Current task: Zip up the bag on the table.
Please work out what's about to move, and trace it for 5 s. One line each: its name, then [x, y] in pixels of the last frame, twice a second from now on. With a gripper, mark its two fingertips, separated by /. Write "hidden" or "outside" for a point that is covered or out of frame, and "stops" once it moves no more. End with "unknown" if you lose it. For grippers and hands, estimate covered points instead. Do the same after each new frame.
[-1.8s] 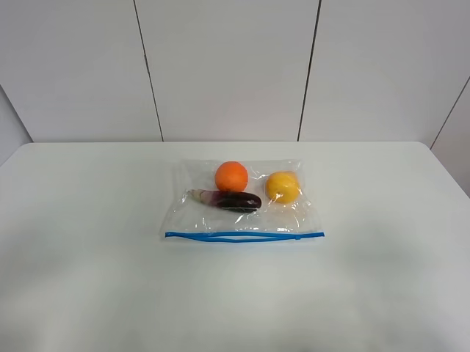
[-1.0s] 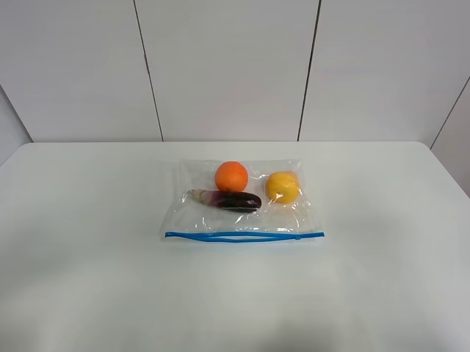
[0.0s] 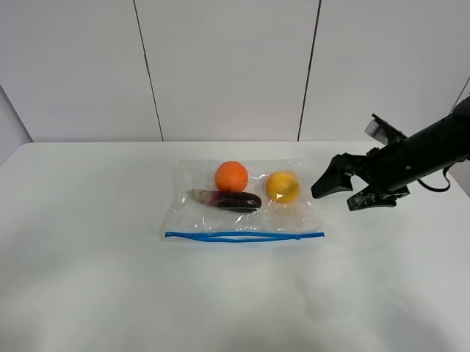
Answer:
clear zip bag with blue zipper: [242, 202] [242, 202] [242, 202] [242, 202] [242, 202] [242, 202] [241, 202] [241, 201] [240, 200] [241, 194] [243, 189]
orange: [231, 177] [231, 177] [231, 177] [231, 177] [231, 177] [231, 177] [231, 177] [231, 177] [232, 176] [236, 175] [241, 175]
right gripper: [313, 194]/[349, 205] [310, 215]/[336, 232] [304, 219]/[324, 237] [301, 220]/[319, 239] [299, 221]/[315, 240] [300, 224]/[311, 240] [303, 229]/[308, 238] [305, 232]/[307, 237] [303, 231]/[305, 234] [303, 216]/[304, 219] [306, 206]/[307, 210]

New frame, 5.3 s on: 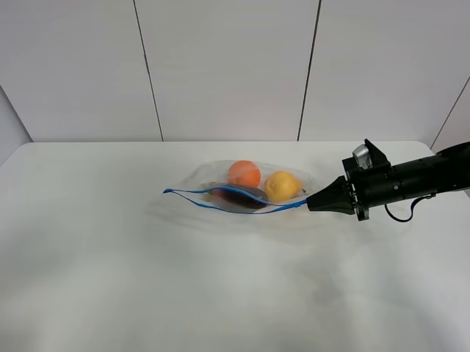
left gripper: outside outside [147, 111]/[145, 122] [237, 177]/[241, 190] [254, 184]/[276, 215] [269, 176]/[290, 208] [286, 169]/[302, 199] [298, 170]/[309, 197] [299, 180]/[304, 199] [301, 178]/[305, 196] [291, 176]/[297, 192]
right gripper: [307, 202]/[308, 206] [307, 202]/[308, 206] [307, 202]/[308, 206] [308, 202]/[308, 206] [308, 201]/[308, 206] [306, 196]/[306, 200] [304, 186]/[305, 191] stops

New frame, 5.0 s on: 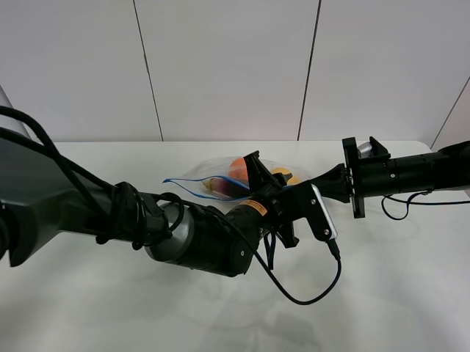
clear zip bag with blue zipper: [244, 180] [244, 180] [245, 180] [249, 176] [258, 170] [266, 164] [264, 165] [264, 169] stops
orange: [245, 172] [245, 172] [245, 172] [250, 169] [259, 163] [267, 158] stops
purple eggplant: [234, 188] [234, 188] [235, 188] [238, 184] [247, 176] [255, 169] [255, 170] [258, 175] stops
yellow fruit: [282, 183] [282, 182] [283, 182] [287, 179] [294, 174] [300, 170] stops
left gripper: [291, 176]/[297, 192] [292, 180]/[296, 190] [291, 184]/[293, 188] [276, 178]/[278, 181] [241, 164]/[243, 167] [210, 151]/[212, 154] [200, 154]/[202, 157] [193, 163]/[195, 166] [170, 164]/[172, 172] [148, 152]/[151, 159] [132, 157]/[124, 162]
right gripper: [304, 186]/[305, 190] [304, 185]/[305, 190] [303, 185]/[304, 189] [305, 184]/[305, 189] [309, 182]/[310, 187] [314, 180]/[314, 186] [314, 181]/[314, 186] [316, 185]/[316, 189] [316, 185]/[316, 189] [316, 185]/[316, 189] [315, 186]/[318, 193]

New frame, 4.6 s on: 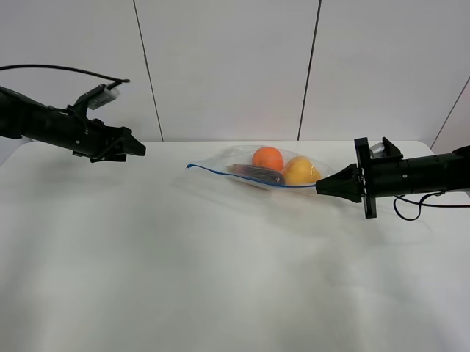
clear zip bag with blue zipper: [264, 169] [265, 171] [266, 174] [270, 182] [273, 187] stops
purple eggplant: [258, 175] [258, 178] [258, 181] [260, 188] [261, 193] stops
yellow fruit: [301, 172] [301, 173] [302, 175] [309, 181] [314, 186] stops
left gripper: [142, 147]/[145, 153] [128, 161]/[116, 165] [114, 175]/[88, 178] [89, 177]/[53, 178] [50, 201]/[17, 200] [13, 237]/[0, 236] outside outside outside outside outside
right gripper: [316, 185]/[316, 189] [315, 186]/[318, 194] [315, 187]/[320, 200] [322, 184]/[339, 203] [346, 191]/[377, 209] [372, 205]/[412, 209] [383, 214]/[428, 210] [392, 214]/[440, 210] [427, 223]/[462, 219] [465, 242]/[469, 239] outside

